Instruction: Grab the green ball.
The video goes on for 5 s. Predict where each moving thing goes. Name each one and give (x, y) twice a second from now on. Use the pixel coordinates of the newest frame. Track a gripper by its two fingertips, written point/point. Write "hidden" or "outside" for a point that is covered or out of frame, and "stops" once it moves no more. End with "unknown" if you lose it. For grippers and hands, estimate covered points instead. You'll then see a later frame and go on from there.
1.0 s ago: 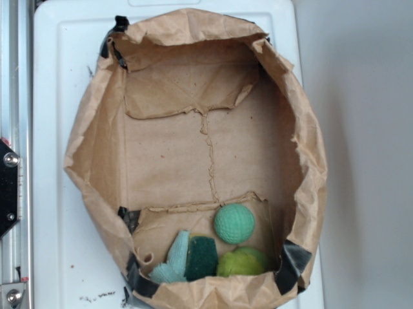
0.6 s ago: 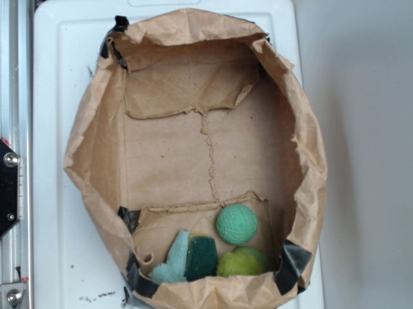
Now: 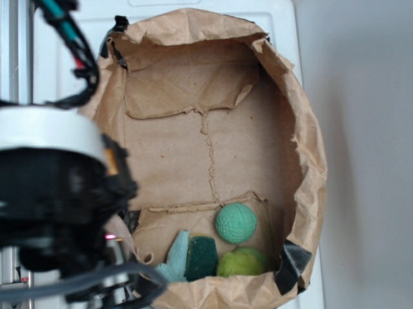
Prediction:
robot's right gripper: (119, 146)/(139, 234) (200, 143)/(242, 205) (228, 146)/(270, 199) (223, 173)/(261, 223) (237, 191)/(275, 240) (261, 196)/(293, 237) (273, 206)/(286, 223) (272, 205)/(283, 219) (264, 193)/(294, 233) (262, 190)/(301, 240) (260, 202)/(296, 250)

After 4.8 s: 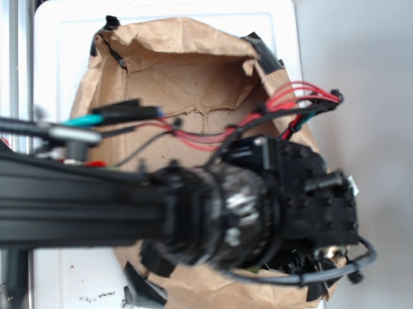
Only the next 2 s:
robot's right gripper: (261, 198)/(298, 248) (266, 207)/(294, 244) (267, 208)/(286, 234) (257, 194)/(275, 221) (220, 141)/(238, 176)

